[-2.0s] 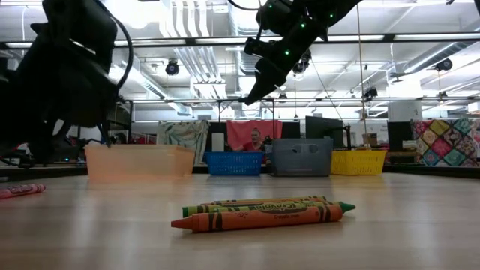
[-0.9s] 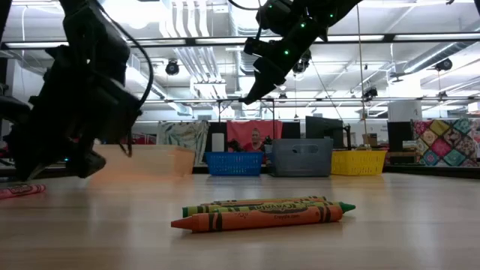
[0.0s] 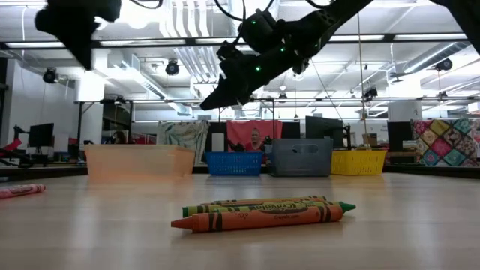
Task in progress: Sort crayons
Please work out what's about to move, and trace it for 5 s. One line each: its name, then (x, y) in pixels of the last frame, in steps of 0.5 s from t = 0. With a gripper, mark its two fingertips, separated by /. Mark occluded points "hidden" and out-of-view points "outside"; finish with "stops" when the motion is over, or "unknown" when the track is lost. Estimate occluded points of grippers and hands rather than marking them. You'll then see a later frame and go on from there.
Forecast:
robot's left gripper: (92, 70)/(92, 70) (30, 110)/(30, 110) (21, 145)/(21, 145) (2, 162)/(2, 162) outside outside (26, 175)/(26, 175) outside outside (12, 160)/(12, 160) outside
robot's right gripper: (203, 106)/(204, 107) (219, 116)/(219, 116) (236, 126)/(236, 126) (237, 116)/(237, 116) (236, 115)/(236, 116) stops

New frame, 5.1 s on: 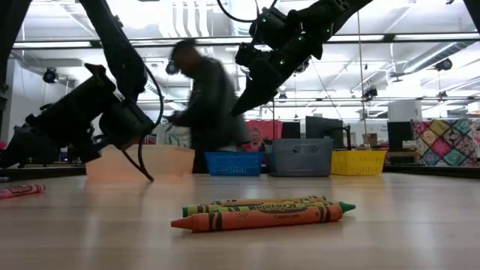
robot's left gripper: outside outside (18, 157)/(18, 157) (43, 161)/(43, 161) (69, 181)/(69, 181) (19, 157)/(19, 157) (8, 160)/(8, 160) outside (5, 160)/(5, 160) (54, 131)/(54, 131) (96, 70)/(96, 70)
robot's right gripper: (233, 113)/(233, 114) (233, 113)/(233, 114) (233, 114)/(234, 115) (231, 112)/(232, 113) (228, 109)/(229, 109) (225, 105)/(226, 106) (223, 101)/(223, 102) (221, 100)/(222, 101) (221, 100)/(222, 101) (216, 95)/(217, 96) (174, 85)/(176, 87)

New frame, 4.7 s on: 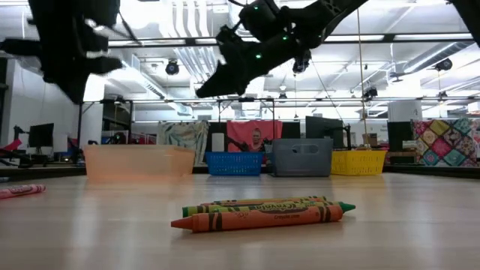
robot's left gripper: (78, 105)/(78, 105) (101, 50)/(101, 50) (103, 24)/(103, 24) (105, 25)/(105, 25) (108, 38)/(108, 38) (69, 34)/(69, 34) (33, 50)/(33, 50) outside outside outside (12, 184)/(12, 184)
robot's right gripper: (200, 93)/(201, 94) (147, 73)/(149, 74) (98, 79)/(102, 81) (64, 73)/(69, 76) (59, 138)/(64, 139) (153, 155)/(154, 154) (230, 151)/(229, 150) (245, 114)/(244, 114) (217, 45)/(218, 47) (216, 64)/(216, 66) (213, 62)/(214, 64)

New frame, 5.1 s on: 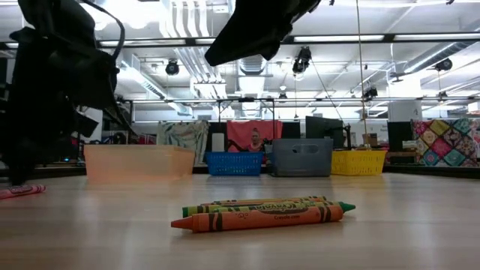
blue and grey pen: (1, 179) (1, 179) (1, 179) (1, 179) (1, 179) (1, 179) (7, 179) (23, 179) (39, 179) (53, 179) (66, 179)
pink crayon: (19, 191) (19, 191) (19, 191) (19, 191) (17, 191) (13, 191) (8, 191) (11, 191) stops
robot's left gripper: (19, 183)/(19, 183) (14, 181)/(14, 181) (51, 156)/(51, 156) (33, 147)/(33, 147) outside outside outside outside (27, 147)/(27, 147) (113, 88)/(113, 88) (91, 43)/(91, 43)
robot's right gripper: (210, 59)/(211, 61) (196, 40)/(198, 42) (195, 37)/(196, 40) (193, 35)/(195, 37) (193, 35)/(195, 38) (188, 23)/(190, 25) (183, 10)/(185, 13) (183, 11)/(185, 14) (183, 11)/(185, 14) outside/(193, 2) (227, 31)/(228, 33)

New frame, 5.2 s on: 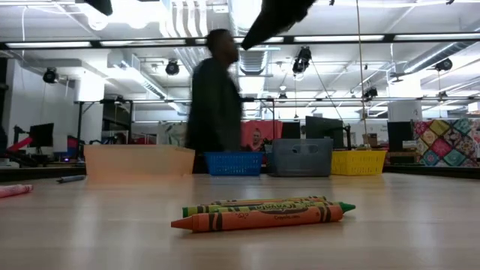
blue and grey pen: (71, 179) (81, 179) (84, 179) (84, 179) (84, 179) (84, 179) (84, 179) (84, 179) (84, 179) (84, 179) (89, 149)
robot's left gripper: (108, 18)/(108, 18) (111, 8)/(111, 8) (57, 67)/(57, 67) (59, 86)/(59, 86) (95, 83)/(95, 83) (69, 118)/(69, 118) (71, 142)/(71, 143) (75, 162)/(86, 161) (76, 171)/(88, 173) (81, 180)/(87, 182) (72, 178)/(72, 178)
robot's right gripper: (243, 45)/(244, 46) (265, 59)/(266, 61) (273, 60)/(274, 62) (273, 60)/(273, 62) (272, 60)/(273, 62) (272, 60)/(273, 62) (273, 60)/(273, 62) (275, 61)/(275, 63) (277, 62)/(276, 64) (277, 63)/(277, 64) (281, 65)/(280, 67)

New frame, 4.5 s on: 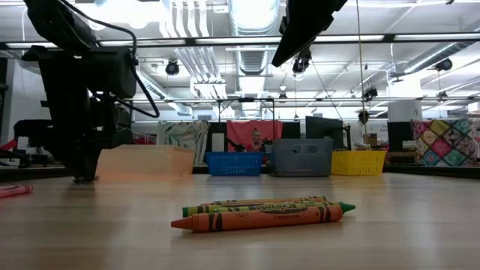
blue and grey pen: (84, 179) (89, 149) (101, 129) (124, 123) (137, 120) hidden hidden hidden hidden hidden hidden
robot's left gripper: (81, 180)/(87, 182) (72, 178)/(72, 178) (122, 103)/(122, 103) (133, 101)/(133, 101) (138, 133)/(138, 133) (136, 151)/(137, 151) (142, 133)/(145, 134) (178, 52)/(180, 49) (160, 12)/(160, 6) (161, 10)/(161, 3) (163, 14)/(163, 8)
robot's right gripper: (277, 63)/(277, 64) (281, 65)/(280, 67) (284, 67)/(283, 68) (284, 67)/(283, 68) (279, 70)/(279, 71) (279, 72)/(279, 73) (279, 72)/(279, 73) (270, 75)/(272, 77) (293, 88)/(294, 92) (312, 128)/(311, 130) (286, 165)/(280, 167)

